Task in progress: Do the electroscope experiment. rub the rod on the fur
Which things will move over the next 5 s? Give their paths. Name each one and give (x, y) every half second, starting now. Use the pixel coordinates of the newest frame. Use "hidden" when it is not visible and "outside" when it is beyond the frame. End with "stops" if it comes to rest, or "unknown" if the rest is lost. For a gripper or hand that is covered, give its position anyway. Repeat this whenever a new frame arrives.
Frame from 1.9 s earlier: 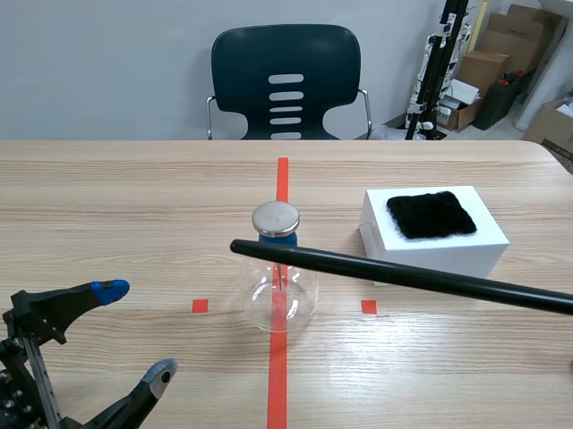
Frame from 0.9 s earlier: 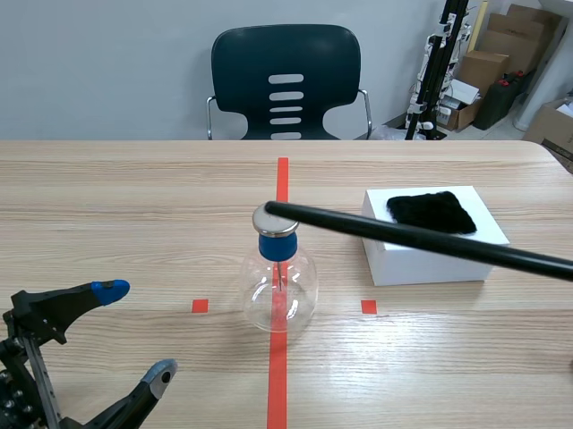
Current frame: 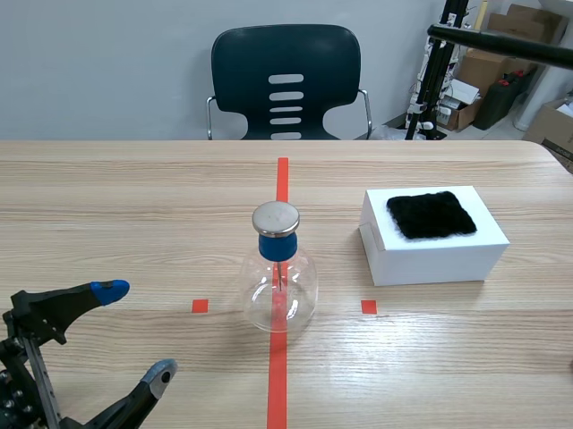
black rod: (503, 45) (517, 62) (517, 116) (514, 179) (510, 196) (502, 204) (498, 204) (506, 206) (497, 198) (507, 201) (504, 203)

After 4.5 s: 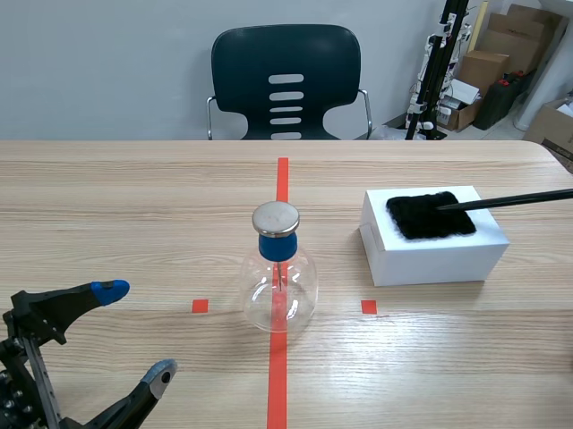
black rod: (507, 201) (504, 203) (502, 204) (501, 207) (506, 194) (513, 177) (496, 121) (489, 180) (484, 238) (483, 247) (482, 244)

